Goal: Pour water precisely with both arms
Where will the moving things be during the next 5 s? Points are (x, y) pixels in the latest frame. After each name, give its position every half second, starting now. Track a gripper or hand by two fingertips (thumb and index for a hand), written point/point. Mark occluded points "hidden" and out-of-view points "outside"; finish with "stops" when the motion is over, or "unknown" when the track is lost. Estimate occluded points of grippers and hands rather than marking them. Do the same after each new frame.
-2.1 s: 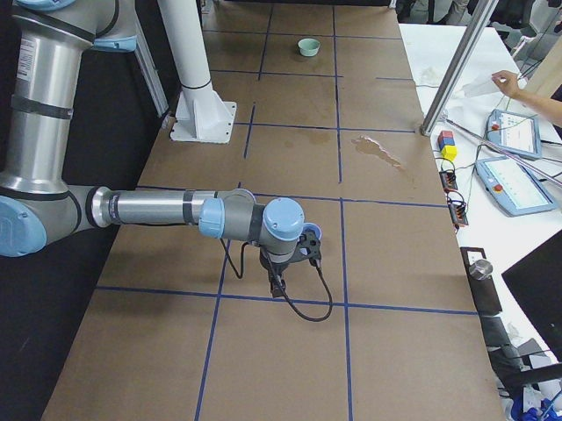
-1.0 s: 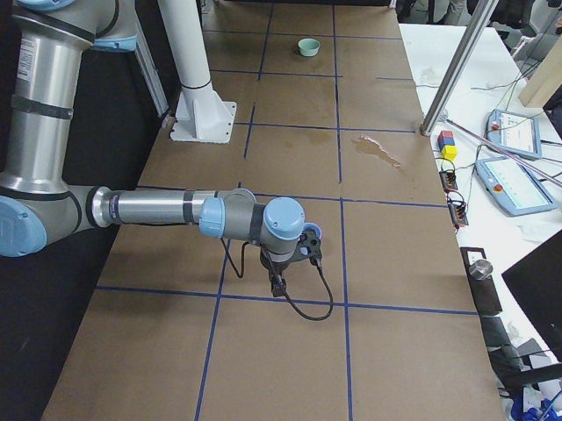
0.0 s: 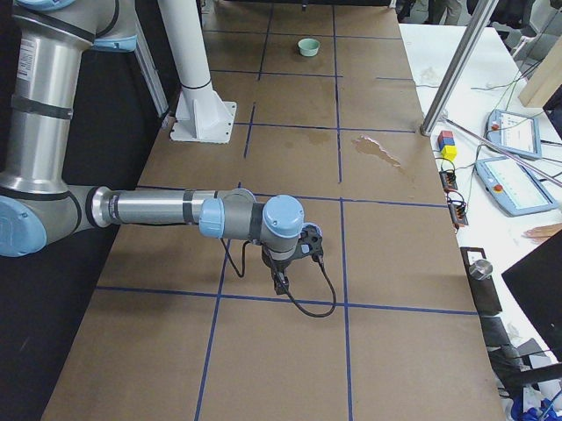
pale green bowl: (308, 47) (308, 47) (308, 47) (309, 48) (310, 49) (312, 49) (311, 58) (308, 77) (305, 95) (303, 103) (301, 112)
human hand: (529, 232)/(522, 234) (518, 235)/(512, 239) (507, 239)/(502, 244) (503, 240)/(497, 246) (519, 235)/(515, 242) (536, 231)/(532, 238) (547, 226)/(543, 232) (552, 222)/(548, 223) (558, 218)/(553, 214) outside outside
robot's left gripper: (304, 6)/(303, 13) (310, 23)/(310, 29) (309, 34)/(309, 41) (306, 39)/(307, 45) (306, 42)/(306, 45) (308, 45)/(308, 45) (313, 50)/(313, 50) (308, 70)/(308, 70) (305, 91)/(305, 91) (303, 110)/(303, 110) (300, 114)/(300, 115)
robot's right gripper: (271, 258)/(278, 288) (271, 257)/(278, 287) (271, 256)/(278, 286) (271, 256)/(278, 286) (271, 256)/(278, 285) (271, 255)/(279, 285) (272, 255)/(279, 285) (272, 255)/(279, 285) (272, 255)/(280, 284) (274, 250)/(282, 280) (276, 245)/(285, 274)

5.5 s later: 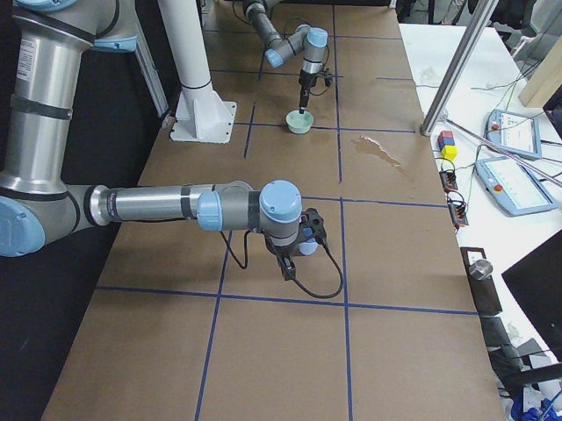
robot's left gripper: (301, 109)/(301, 114) (305, 87)/(306, 93) (309, 63)/(310, 68) (312, 47)/(314, 51) (314, 40)/(318, 44) (316, 37)/(320, 43) stops
robot's right gripper: (276, 245)/(286, 273) (275, 239)/(285, 267) (276, 222)/(286, 248) (281, 206)/(287, 230) (282, 211)/(285, 234) (285, 211)/(287, 234) (287, 216)/(289, 238) (290, 218)/(289, 240) (294, 222)/(292, 243) (296, 225)/(295, 248) (299, 227)/(297, 249)

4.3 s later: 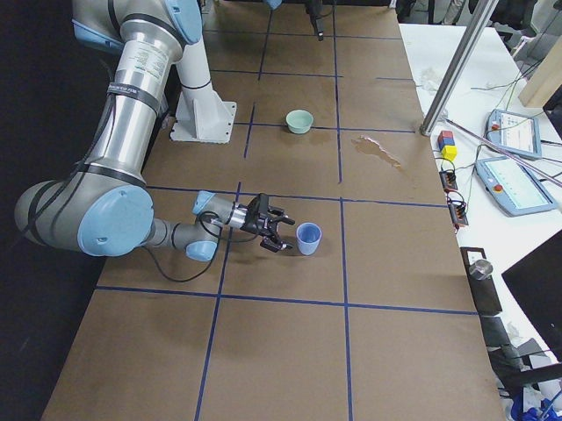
robot's right gripper: (295, 224)/(294, 246) (298, 226)/(297, 249) (299, 227)/(298, 249) (300, 229)/(298, 251) (300, 230)/(299, 251) (302, 231)/(300, 252) (305, 229)/(304, 250) (308, 231)/(306, 253) (312, 230)/(310, 251) (315, 231)/(313, 252) (318, 229)/(317, 247)

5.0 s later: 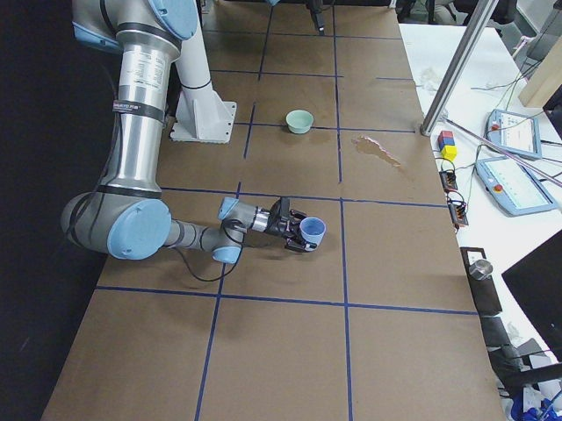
light blue cup: (312, 233) (316, 203) (320, 172) (315, 143) (308, 129) (304, 125) (300, 122) stops
robot's right gripper: (318, 229)/(317, 246) (325, 207)/(326, 224) (330, 173)/(333, 187) (321, 136)/(325, 147) (307, 124)/(312, 133) (302, 120)/(308, 125) (301, 121)/(307, 122) (302, 122)/(308, 120) stops

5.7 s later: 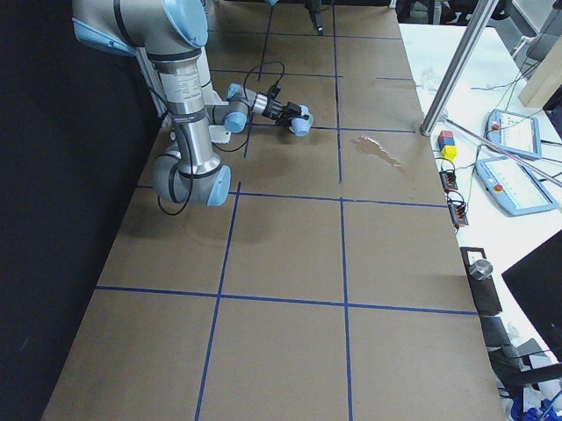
light blue cup: (300, 121) (300, 121) (300, 119) (300, 114) (301, 110) (301, 108) (301, 117) (300, 135) (301, 164) (302, 196) (305, 210)
robot's right gripper: (302, 127)/(309, 119) (302, 128)/(309, 120) (302, 126)/(309, 118) (302, 119)/(309, 115) (304, 109)/(309, 111) (305, 107)/(308, 114) (306, 114)/(307, 125) (306, 132)/(305, 145) (303, 160)/(303, 175) (309, 193)/(308, 210) (314, 214)/(314, 231)

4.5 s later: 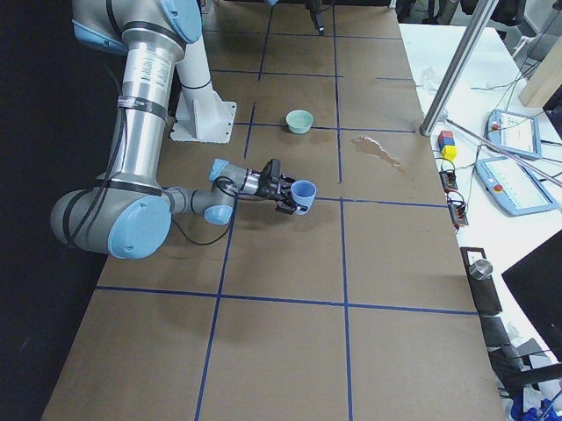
light blue cup: (302, 196) (305, 210) (309, 224) (312, 227) (315, 229) (317, 231) (316, 233) stops
robot's right gripper: (309, 193)/(308, 210) (314, 214)/(314, 231) (315, 220)/(315, 237) (316, 226)/(315, 243) (320, 226)/(319, 244) (323, 227)/(321, 244) (322, 226)/(320, 247) (321, 226)/(319, 248) (316, 223)/(314, 246) (312, 221)/(310, 243) (308, 216)/(307, 239)

